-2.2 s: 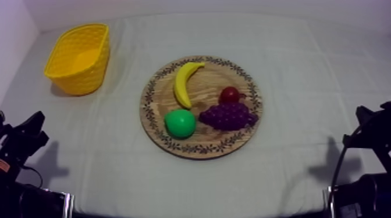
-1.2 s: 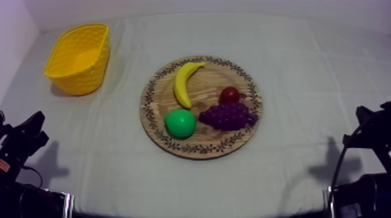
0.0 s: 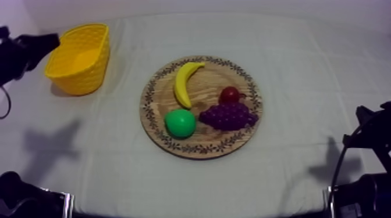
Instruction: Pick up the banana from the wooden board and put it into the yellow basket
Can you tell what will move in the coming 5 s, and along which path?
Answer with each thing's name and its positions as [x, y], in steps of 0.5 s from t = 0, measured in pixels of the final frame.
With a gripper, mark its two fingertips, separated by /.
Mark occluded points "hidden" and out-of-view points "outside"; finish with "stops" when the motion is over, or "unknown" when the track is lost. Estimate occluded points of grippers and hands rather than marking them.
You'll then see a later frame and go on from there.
yellow banana: [185, 83] [185, 83] [185, 83] [185, 83] [185, 83] [185, 83] [185, 83] [185, 83] [183, 84] [180, 77] [126, 33]
robot's left gripper: [59, 43]/[59, 43] [120, 37]/[120, 37] [152, 49]/[152, 49] [162, 56]/[163, 56] [144, 64]/[169, 60] [147, 69]/[171, 66] [157, 77]/[180, 76] [168, 82]/[191, 82] [173, 87]/[187, 88] [169, 79]/[182, 80] [116, 41]/[130, 39]

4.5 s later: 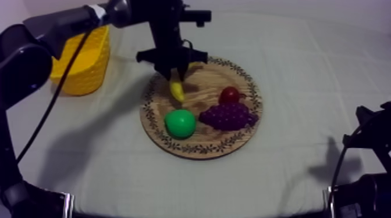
yellow banana: [180, 77] [126, 33] [79, 39] [75, 46] hidden hidden hidden hidden hidden hidden hidden
robot's left gripper: [169, 79]/[182, 80] [116, 41]/[130, 39] [74, 49]/[86, 46] [69, 57]/[79, 54] [73, 59]/[85, 55] [79, 58]/[86, 56] [91, 51]/[91, 51] [68, 61]/[68, 61] [39, 98]/[39, 98] [37, 117]/[37, 117] [44, 116]/[44, 116]

